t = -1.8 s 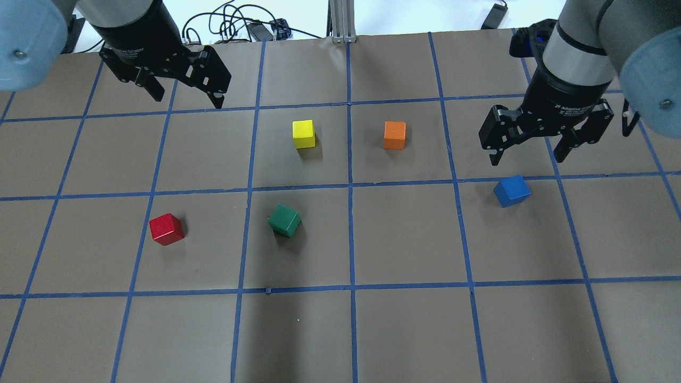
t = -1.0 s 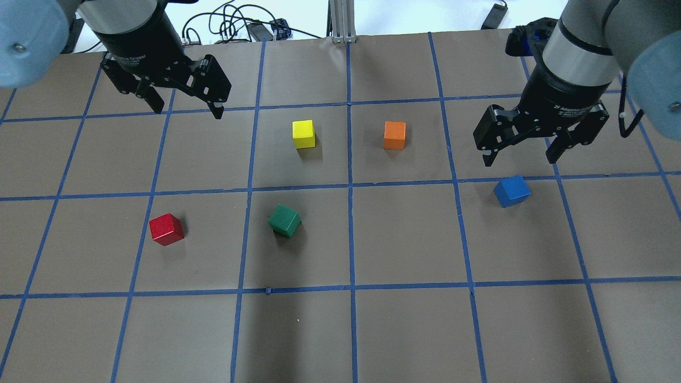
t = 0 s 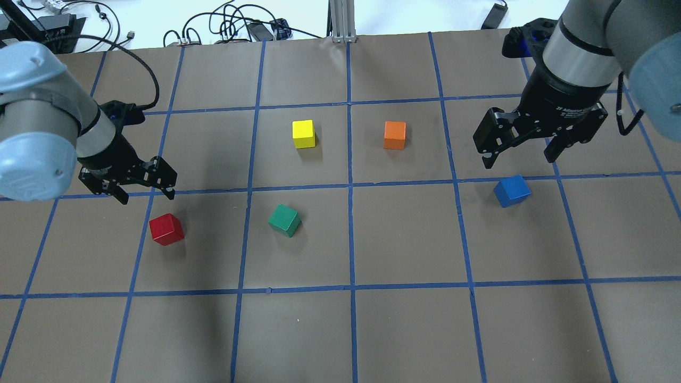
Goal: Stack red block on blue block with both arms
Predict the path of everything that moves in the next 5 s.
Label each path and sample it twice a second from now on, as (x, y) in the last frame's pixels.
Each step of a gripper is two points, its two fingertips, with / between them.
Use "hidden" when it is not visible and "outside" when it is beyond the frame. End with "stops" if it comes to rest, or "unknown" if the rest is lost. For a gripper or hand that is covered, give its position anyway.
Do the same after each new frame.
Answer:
red block: (166, 229) (166, 229) (166, 227) (164, 210) (213, 175) (302, 152) (333, 158) (347, 172) (353, 178) stops
robot's left gripper: (128, 199)/(171, 194) (145, 231)/(184, 225) (151, 233)/(182, 229) (155, 215)/(177, 216) (215, 167)/(237, 171) (296, 146)/(318, 146) (342, 171)/(363, 170) (330, 172)/(364, 173) (297, 140)/(337, 139) (205, 99)/(250, 103) (153, 92)/(207, 96)
robot's right gripper: (488, 163)/(545, 158) (490, 164)/(547, 157) (490, 161)/(547, 155) (488, 160)/(546, 157) (489, 159)/(548, 159) (491, 161)/(550, 162) (490, 161)/(549, 163) (490, 167)/(549, 168) (488, 164)/(547, 167) (479, 158)/(534, 165) (461, 139)/(511, 145)

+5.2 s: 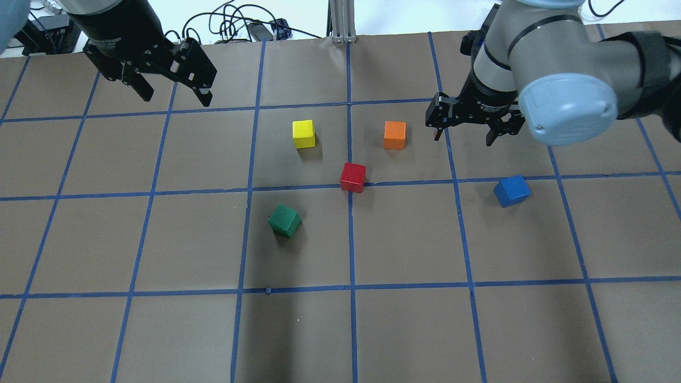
red block: (353, 178) (353, 178) (353, 178) (353, 178) (353, 178) (352, 178) (350, 178) (376, 165) (415, 147) (453, 133) (484, 140)
robot's right gripper: (438, 136)/(485, 141) (403, 136)/(448, 142) (393, 138)/(435, 147) (366, 150)/(405, 159) (350, 160)/(388, 169) (340, 165)/(376, 172) (342, 172)/(368, 178) (342, 167)/(363, 173) (377, 136)/(401, 140) (441, 129)/(469, 132) (473, 139)/(500, 139)

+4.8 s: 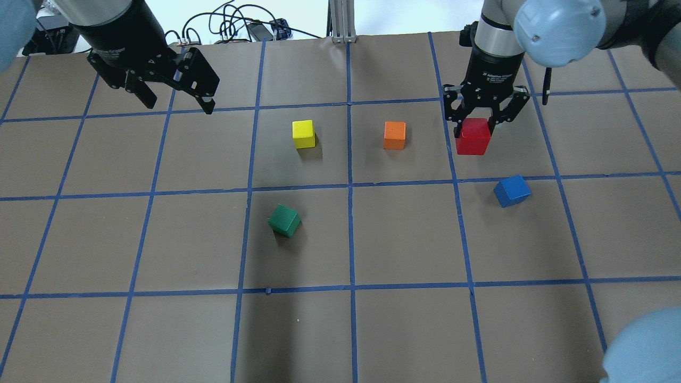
red block: (473, 137) (500, 145) (522, 155) (524, 164) (525, 173) (524, 177) (523, 182) stops
robot's right gripper: (459, 135)/(487, 135) (494, 146)/(519, 145) (509, 153)/(533, 149) (511, 160)/(534, 157) (513, 171)/(536, 168) (511, 177)/(534, 174) (510, 180)/(534, 177) (509, 174)/(544, 169) (516, 145)/(559, 139) (505, 115)/(555, 108) (489, 111)/(542, 105)

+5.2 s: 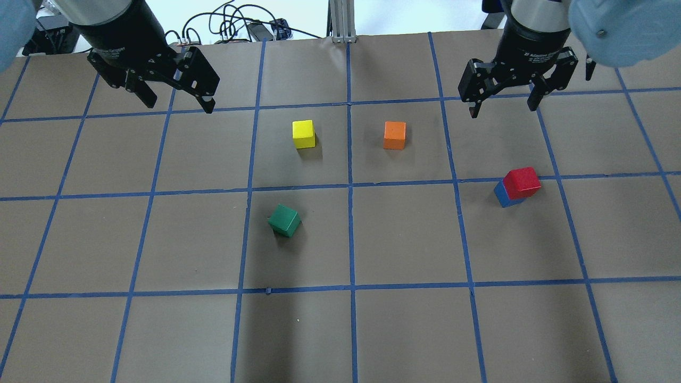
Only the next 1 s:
robot's right gripper: (476, 113)/(530, 107) (466, 120)/(519, 113) (466, 124)/(519, 118)

